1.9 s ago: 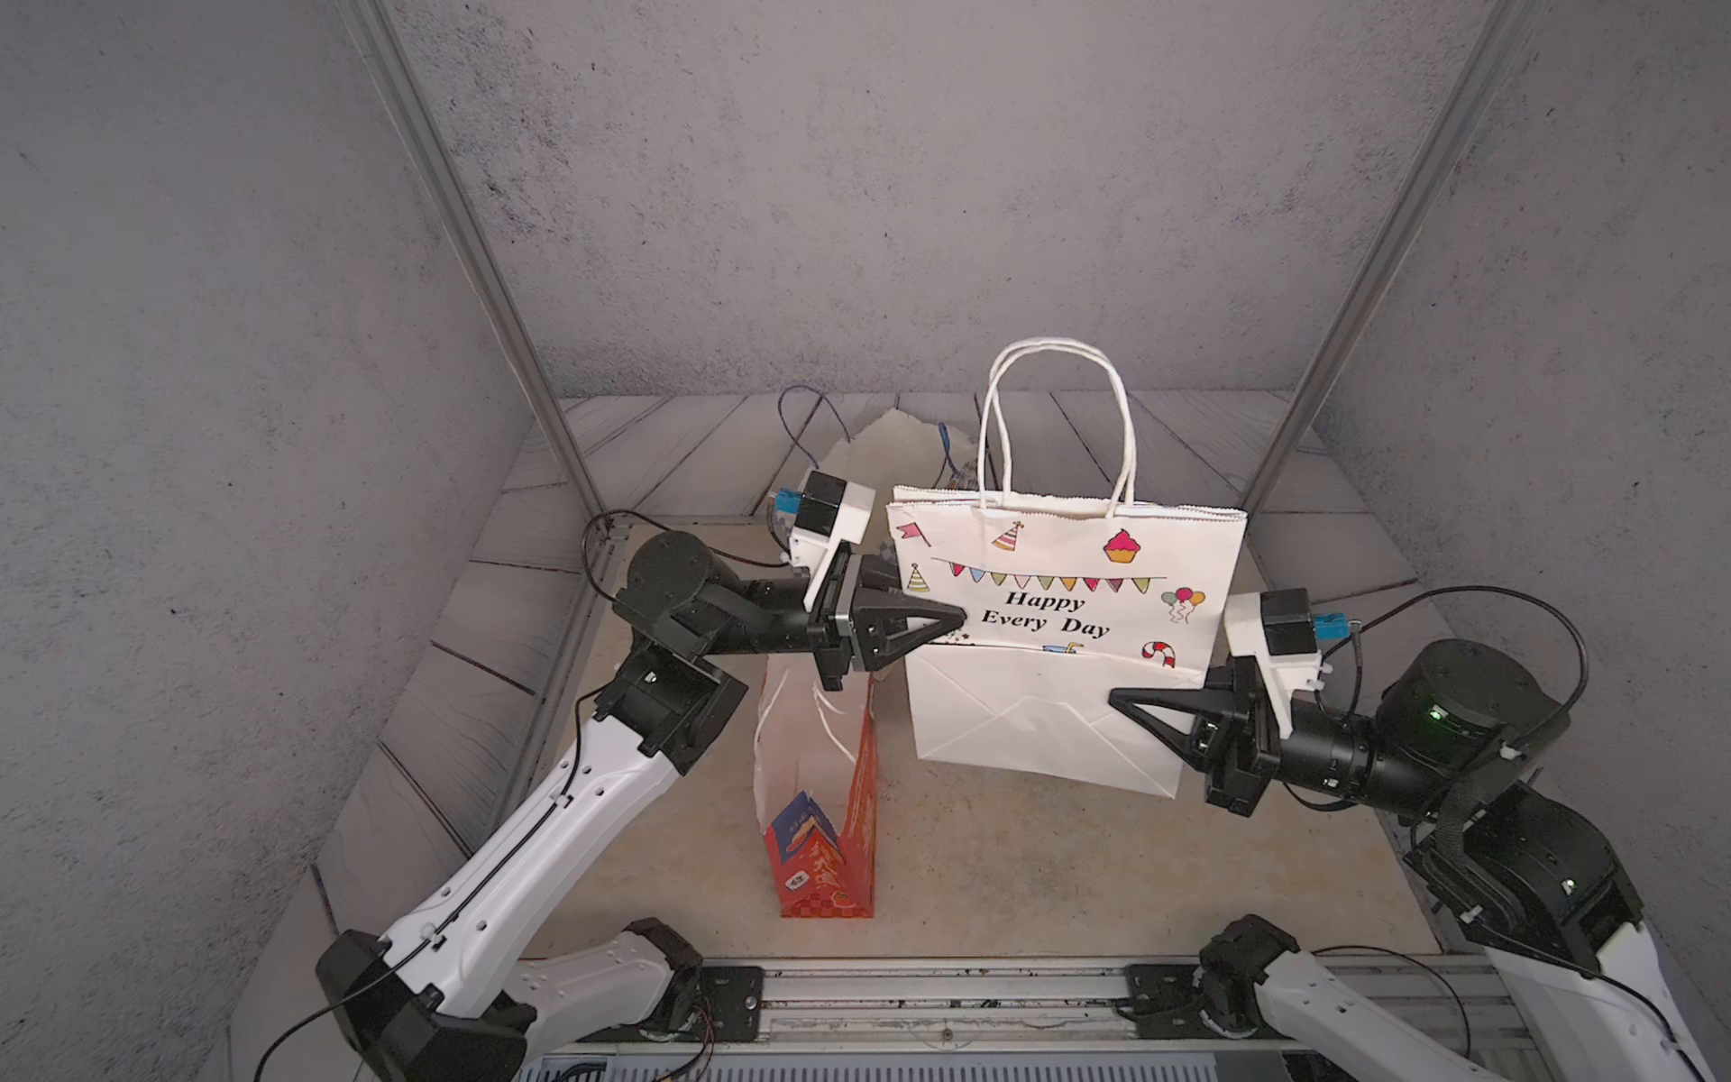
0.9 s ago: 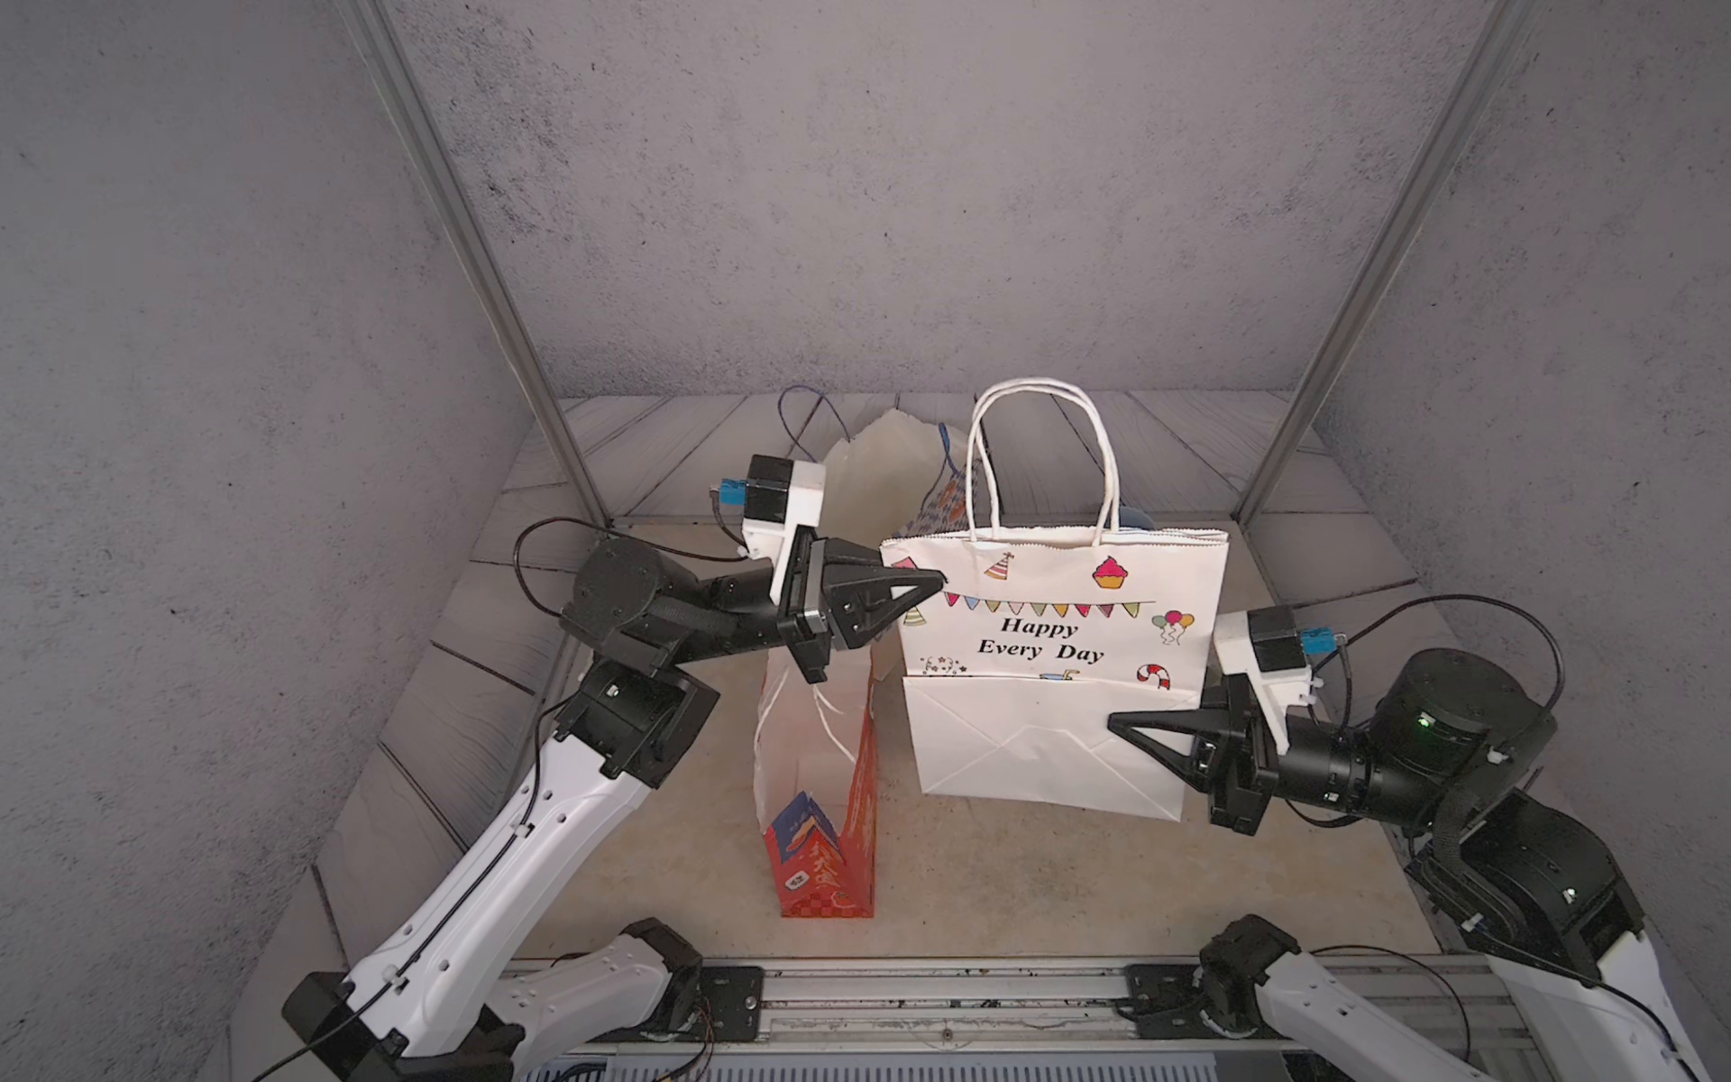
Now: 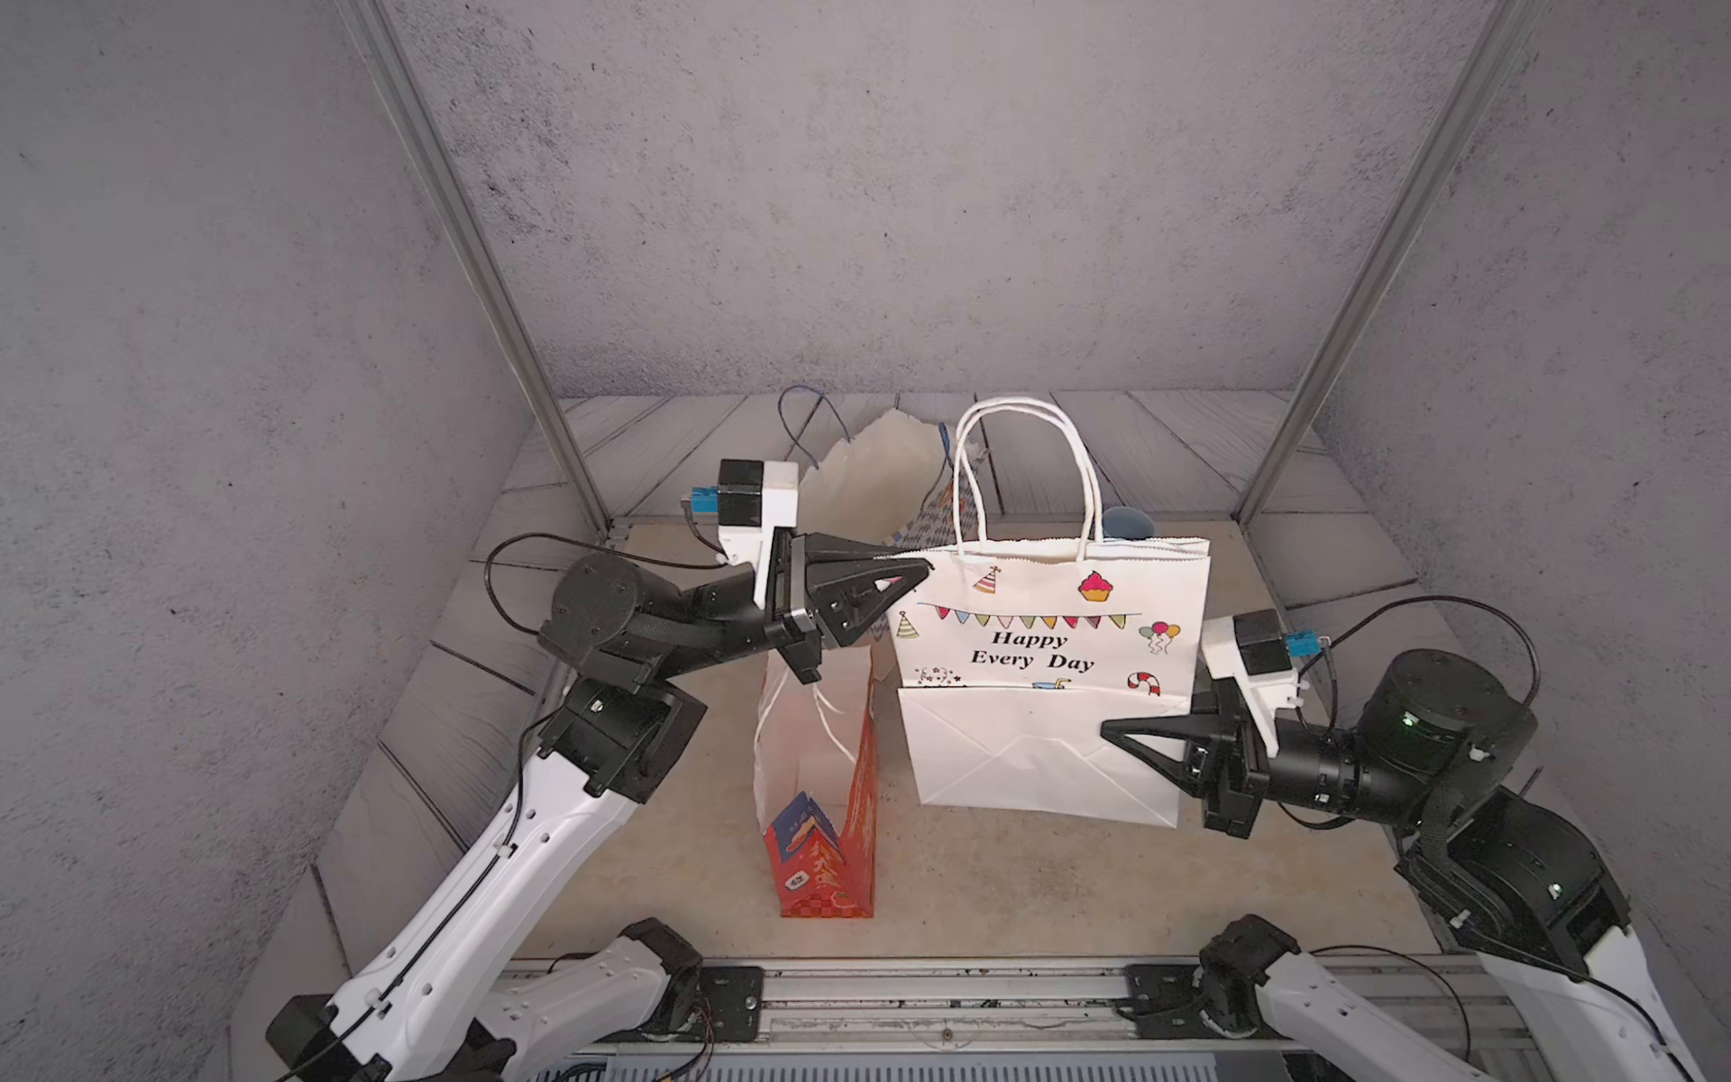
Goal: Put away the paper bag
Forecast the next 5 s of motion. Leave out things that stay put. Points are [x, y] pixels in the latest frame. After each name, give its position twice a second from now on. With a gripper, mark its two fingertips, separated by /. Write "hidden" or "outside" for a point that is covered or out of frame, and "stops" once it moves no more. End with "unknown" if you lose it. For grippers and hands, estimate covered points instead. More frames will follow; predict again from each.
white Happy Every Day paper bag: [1047, 679] [1087, 652] [1051, 733] [1007, 769] [1012, 787] [1014, 793] [1006, 793] stops
robot's left gripper: [921, 555]/[923, 564] [839, 462]/[896, 528] [733, 460]/[813, 481] [727, 466]/[804, 478] [727, 470]/[798, 476] [740, 470]/[810, 474] [740, 472]/[810, 475] [682, 502]/[756, 497] [616, 589]/[688, 561] [611, 614]/[680, 581] [613, 623]/[681, 589]
robot's right gripper: [1100, 721]/[1100, 718] [1126, 692]/[1127, 691] [1086, 753]/[1088, 753] [1025, 781]/[1027, 782] [1040, 795]/[1060, 806] [1059, 803]/[1088, 814] [1065, 797]/[1096, 807] [1082, 748]/[1118, 758] [1064, 749]/[1097, 759] [1046, 743]/[1077, 753] [1039, 736]/[1070, 746]

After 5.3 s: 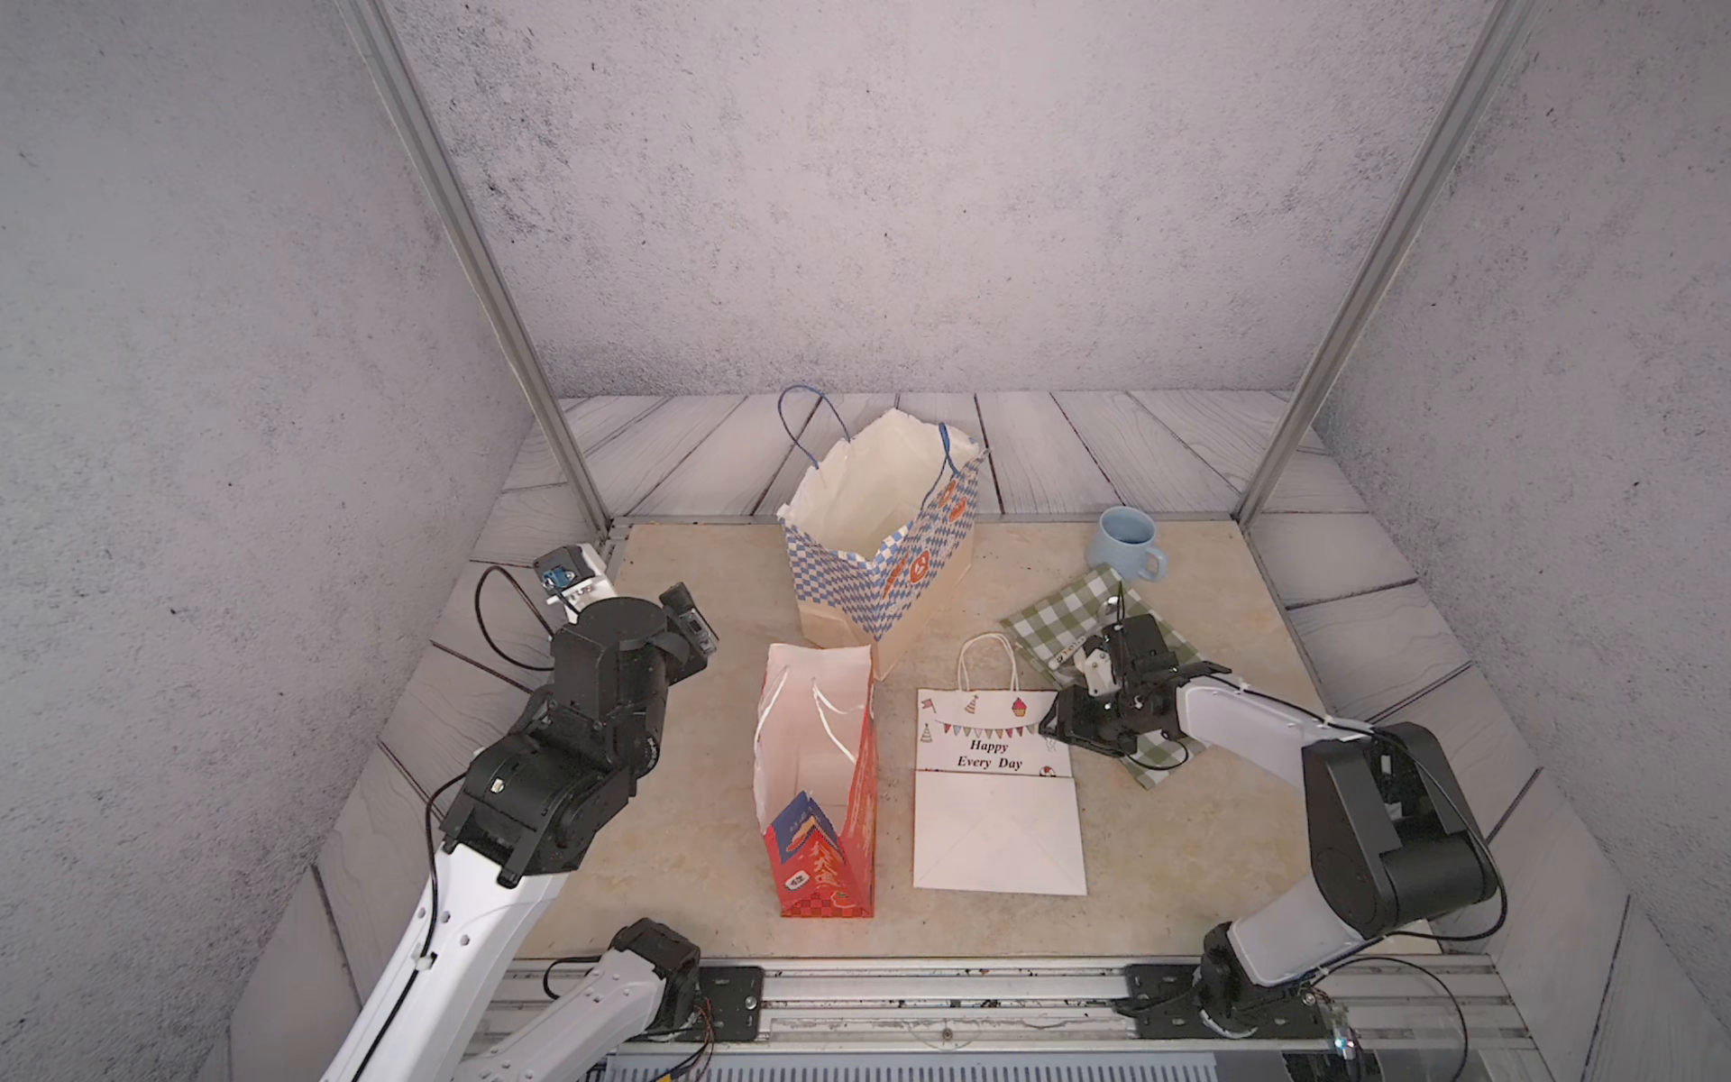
red printed paper bag: [819, 782] [819, 782] [819, 782] [819, 782] [819, 782] [819, 782] [829, 771] [839, 760] [844, 752] [830, 740] [819, 728]
robot's left gripper: [616, 624]/[683, 591] [600, 637]/[668, 605] [666, 645]/[737, 630] [655, 710]/[716, 692] [637, 711]/[685, 677] [640, 713]/[685, 677] [636, 715]/[680, 679] [628, 709]/[677, 673] [692, 783]/[727, 745] stops
robot's right gripper: [1041, 729]/[1072, 739] [1048, 707]/[1081, 708] [1020, 695]/[1052, 678] [998, 704]/[1029, 685] [875, 827]/[898, 775] [839, 859]/[863, 799] [850, 823]/[883, 772] [873, 777]/[909, 740] [883, 774]/[906, 753] [862, 763]/[871, 752] [861, 727]/[868, 720]

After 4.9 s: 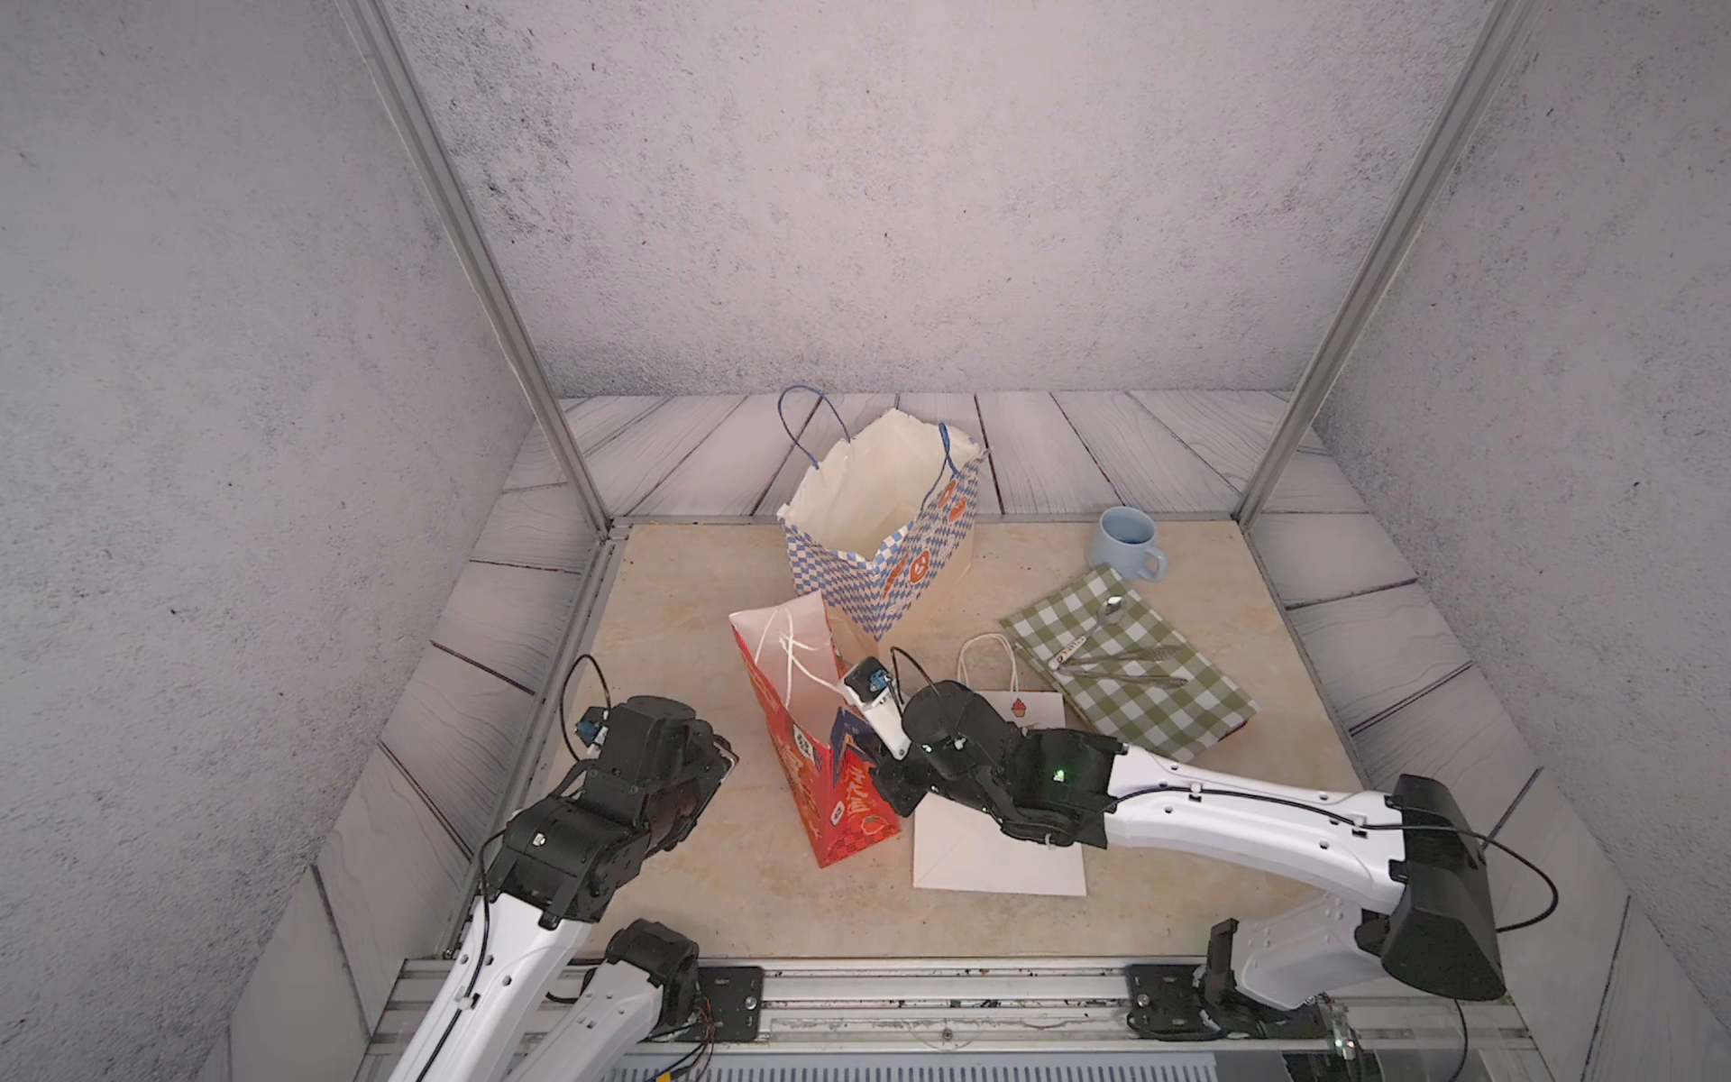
red printed paper bag: [819, 730] [817, 719] [817, 717] [817, 717] [816, 714] [814, 710] [832, 715] [907, 715] [947, 684] [974, 646] [976, 648]
robot's left gripper: [696, 786]/[724, 744] [699, 783]/[729, 742] [697, 775]/[726, 737] [643, 726]/[680, 689] [625, 700]/[663, 664] [608, 706]/[652, 671] [634, 676]/[693, 658] [630, 642]/[702, 653] [660, 639]/[729, 661] [685, 655]/[748, 679] [769, 644]/[815, 691]
robot's right gripper: [858, 737]/[865, 729] [851, 741]/[891, 700] [884, 779]/[923, 735] [865, 746]/[893, 715] [862, 727]/[872, 716] [870, 716]/[871, 715] [902, 708]/[903, 704] [925, 665]/[926, 662] [984, 646]/[984, 644] [1049, 591]/[1049, 589] [1085, 577]/[1085, 575]

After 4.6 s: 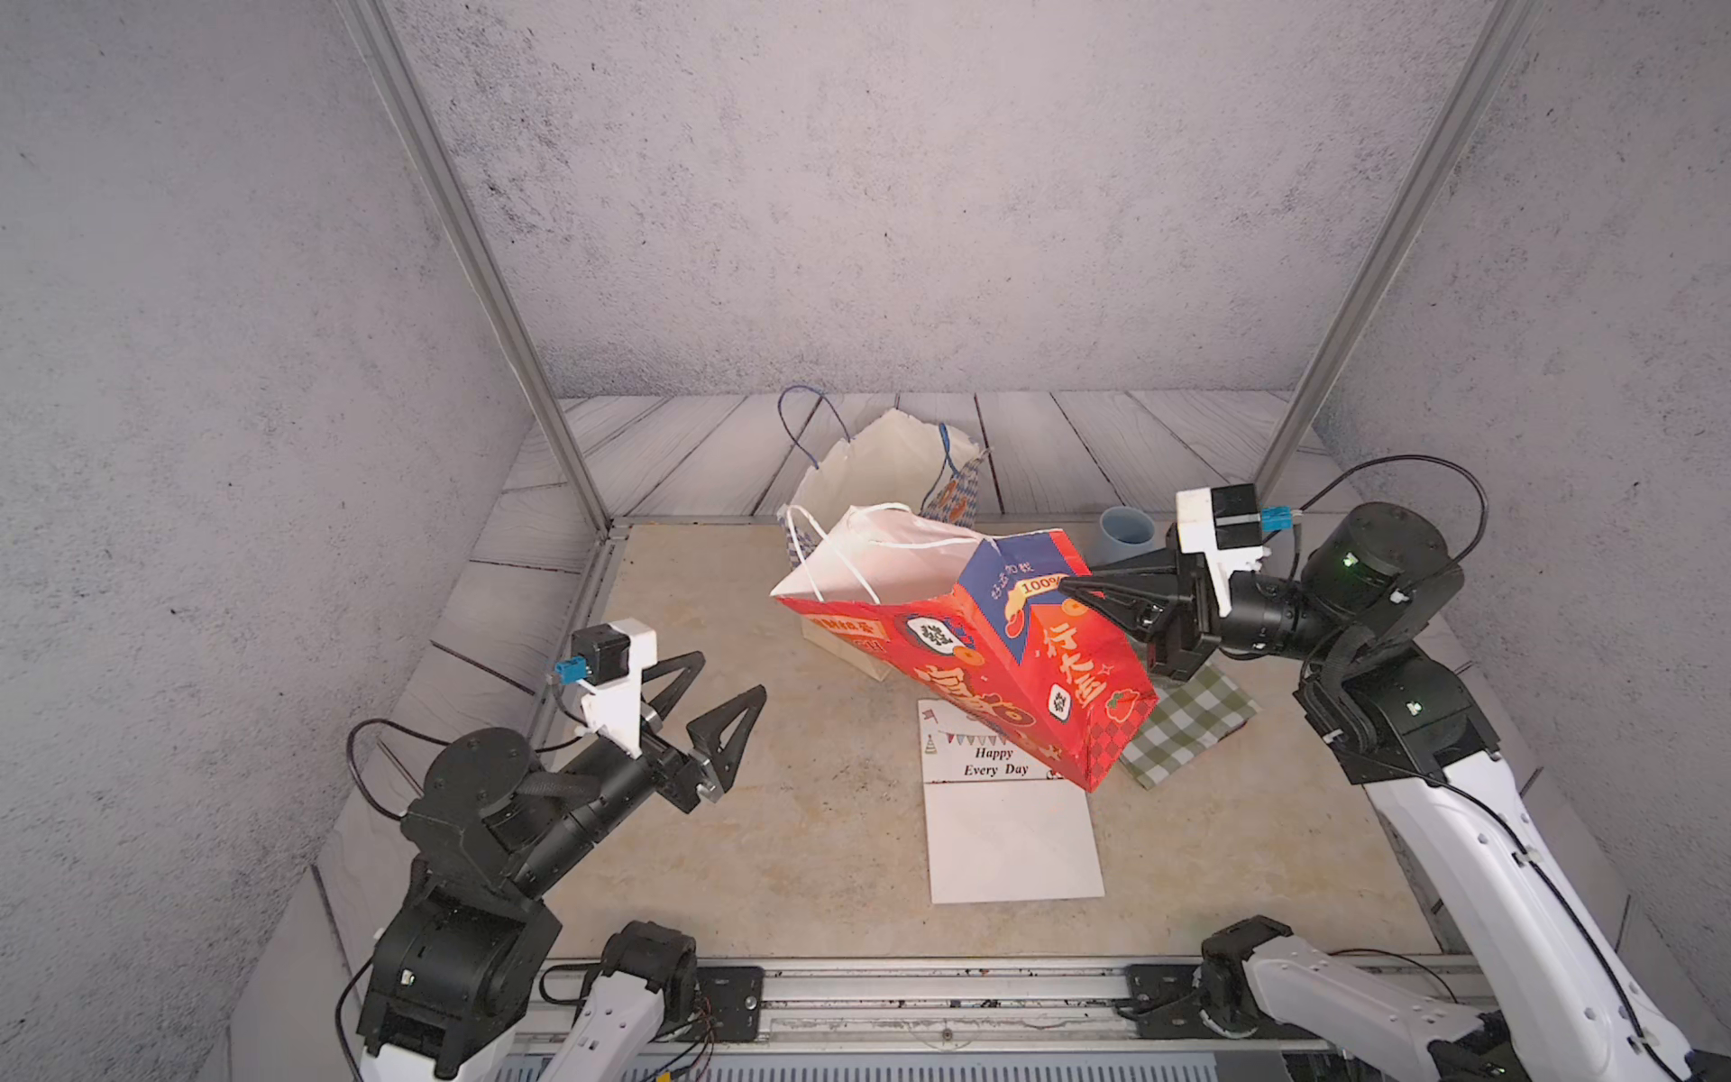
red printed paper bag: [979, 636] [974, 652] [969, 655] [959, 673] [953, 667] [924, 584] [912, 577] [917, 589] [922, 600] [925, 612] [921, 615]
robot's left gripper: [706, 657]/[765, 689] [783, 636]/[821, 692] [815, 634]/[830, 704] [837, 638]/[846, 688] [843, 656]/[843, 659] [812, 630]/[813, 632] [818, 626]/[820, 628] [831, 636]/[832, 638] [832, 633]/[833, 635] [834, 631]/[836, 633] [820, 608]/[837, 635]
robot's right gripper: [1062, 583]/[1062, 580] [1089, 575]/[1089, 573] [1082, 562]/[1081, 560] [1048, 577]/[1047, 575] [1045, 576]/[1044, 571] [1103, 574]/[1158, 511] [1063, 602]/[1089, 540] [1002, 588]/[1009, 541] [994, 595]/[997, 562] [1011, 603]/[1013, 581] [1014, 595]/[1015, 593]

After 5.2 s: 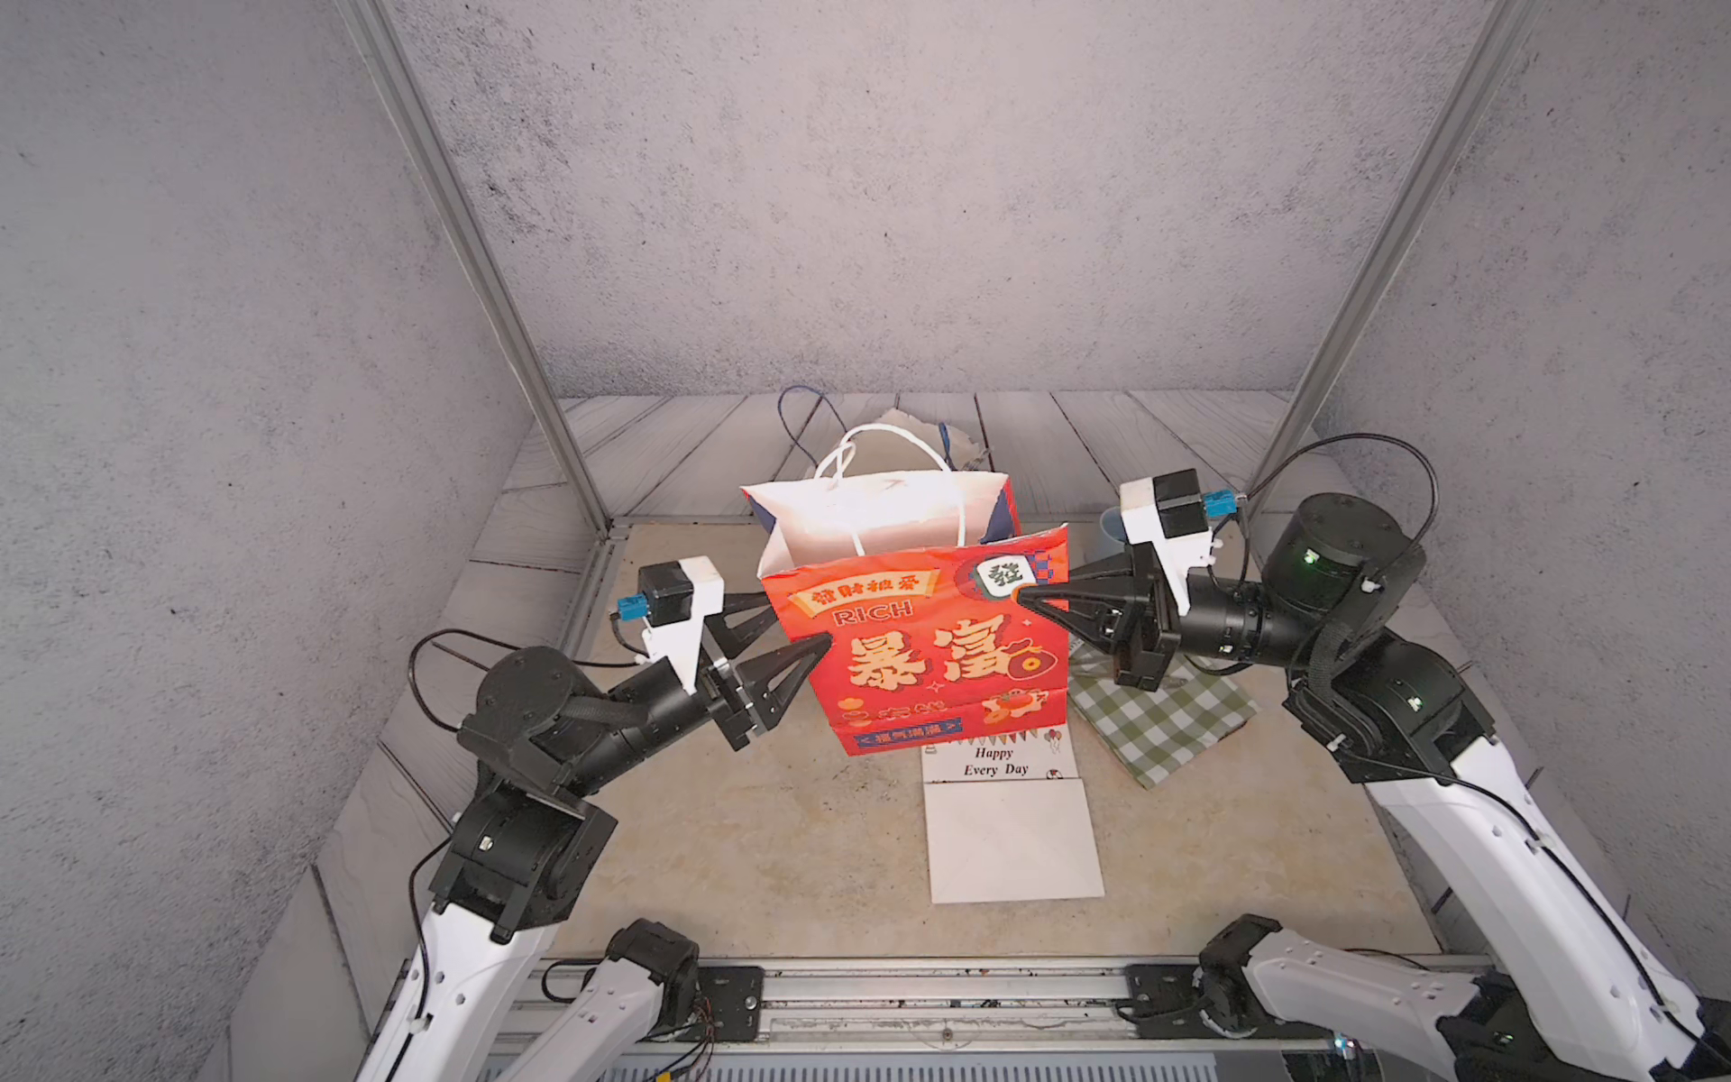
red printed paper bag: [920, 614] [944, 625] [978, 643] [1013, 681] [1055, 695] [1048, 693] [1036, 690] [1020, 676] [1025, 655] [1025, 628] [1012, 625]
robot's left gripper: [797, 594]/[830, 637] [770, 605]/[827, 672] [815, 599]/[856, 686] [841, 590]/[867, 686] [878, 582]/[891, 659] [889, 595]/[890, 686] [905, 612]/[892, 709] [901, 611]/[900, 706] [887, 625]/[902, 716] [880, 622]/[897, 681] [884, 623]/[889, 631]
robot's right gripper: [1020, 596]/[1020, 593] [1054, 612]/[1054, 610] [1088, 642]/[1088, 639] [1132, 675]/[1132, 672] [1168, 698]/[1168, 695] [1155, 690]/[1155, 687] [1148, 665]/[1148, 663] [1125, 633]/[1126, 631] [1133, 631]/[1133, 629] [1130, 630]/[1130, 628] [1117, 624]/[1117, 622]

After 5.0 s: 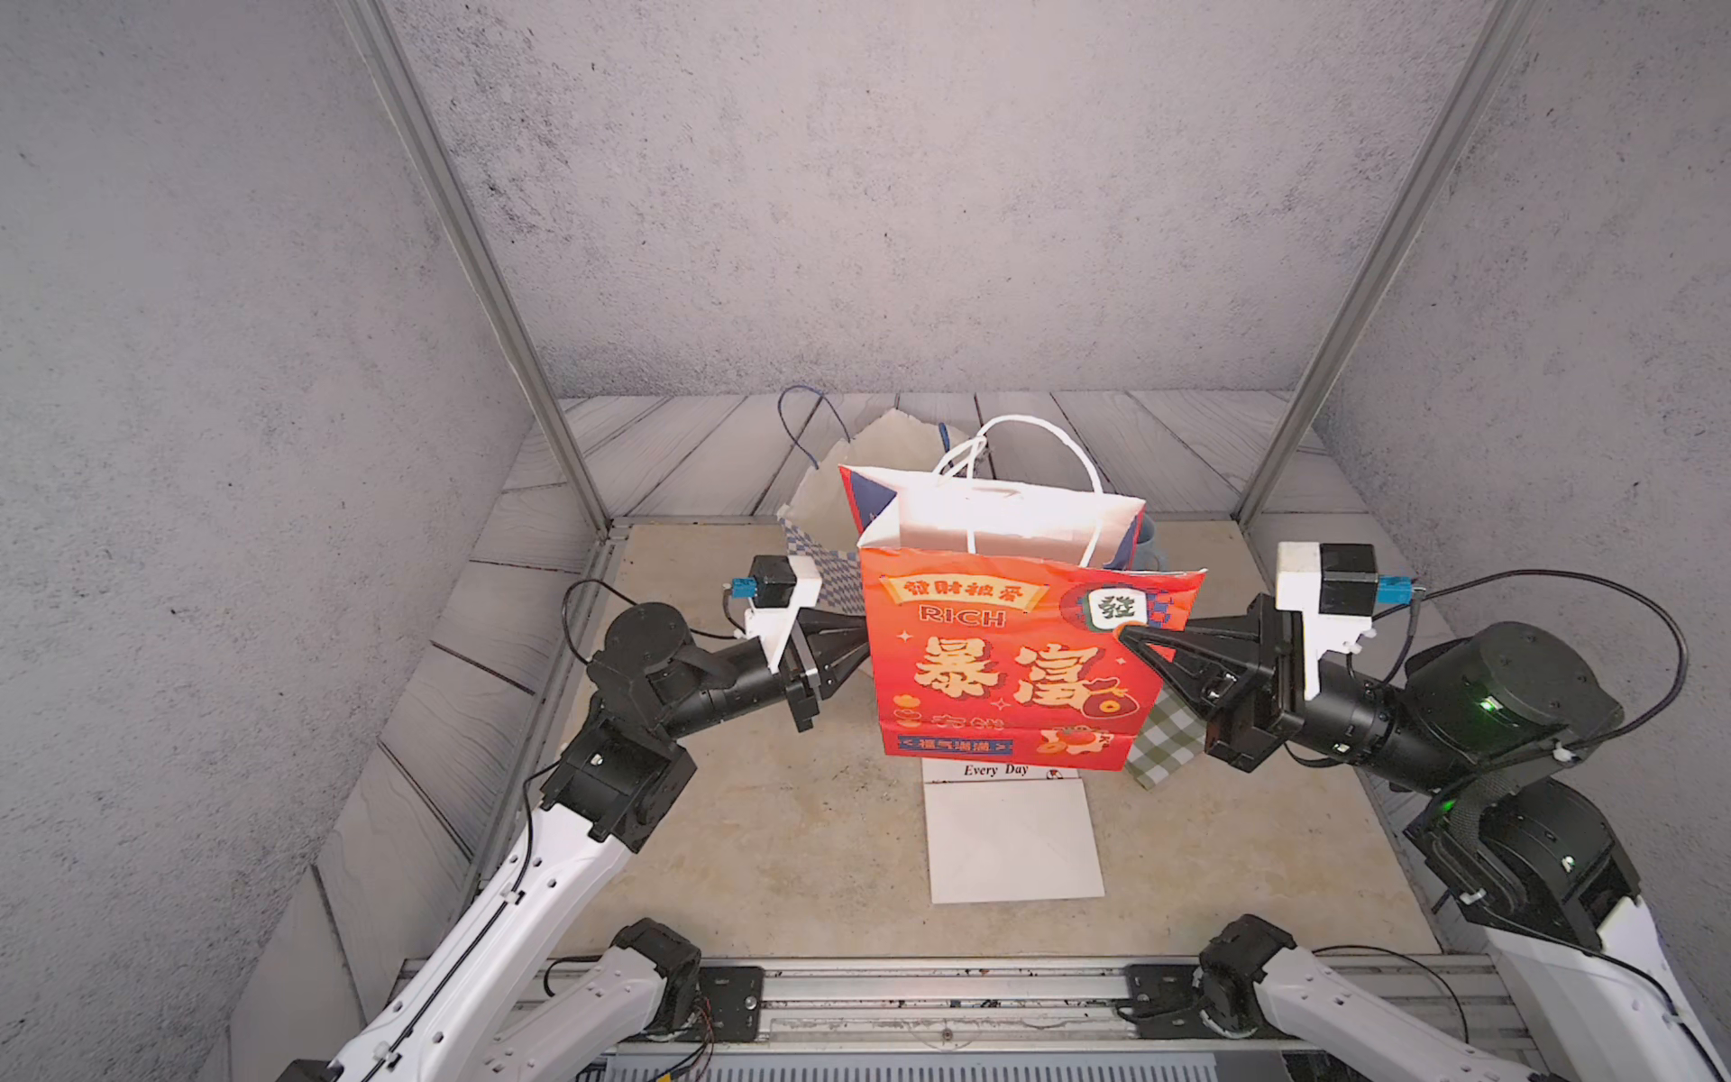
red printed paper bag: [1012, 625] [1012, 622] [1014, 649] [1041, 692] [1047, 709] [1024, 690] [1006, 665] [993, 652] [981, 650] [975, 662] [975, 691]
robot's left gripper: [884, 623]/[889, 631] [906, 626]/[907, 628] [777, 553]/[824, 581] [840, 574]/[877, 664] [898, 634]/[884, 737] [916, 624]/[911, 724] [911, 593]/[929, 668] [914, 602]/[926, 641] [918, 602]/[929, 642] [923, 617]/[924, 622] [918, 637]/[919, 639]
robot's right gripper: [1117, 624]/[1117, 622] [1110, 623]/[1110, 621] [1124, 632]/[1124, 630] [1153, 675]/[1153, 673] [1153, 692]/[1154, 689] [1125, 651]/[1125, 649] [1100, 623]/[1101, 620] [1090, 619]/[1092, 615] [1074, 619]/[1077, 613] [1073, 624]/[1082, 605] [1117, 662]/[1163, 593]

